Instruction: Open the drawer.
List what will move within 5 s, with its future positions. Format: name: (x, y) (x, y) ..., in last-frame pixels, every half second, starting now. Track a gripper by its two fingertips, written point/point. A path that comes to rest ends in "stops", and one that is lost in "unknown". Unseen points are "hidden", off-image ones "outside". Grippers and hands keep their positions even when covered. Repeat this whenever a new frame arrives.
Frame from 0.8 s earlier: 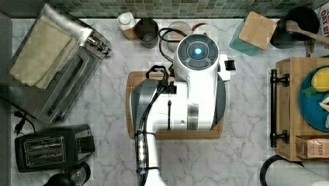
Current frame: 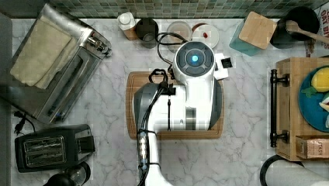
gripper: (202, 88)/(180, 74) (210, 90)/(186, 85) (249, 96)/(225, 91) (290, 98)/(264, 94) (300, 95)/(272, 93) (290, 99)/(264, 98) (285, 100)/(261, 99) (279, 101)/(256, 100) (277, 102)/(255, 101) (278, 102)/(256, 100) (276, 104)/(254, 104)

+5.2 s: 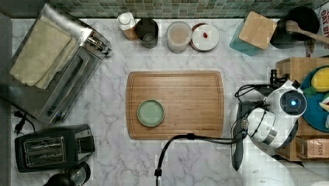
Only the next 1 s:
wooden drawer with black handle: (317, 108) (295, 108) (273, 108)
gripper: (276, 105)/(254, 105) (260, 106)/(239, 103) (228, 103)/(207, 100)

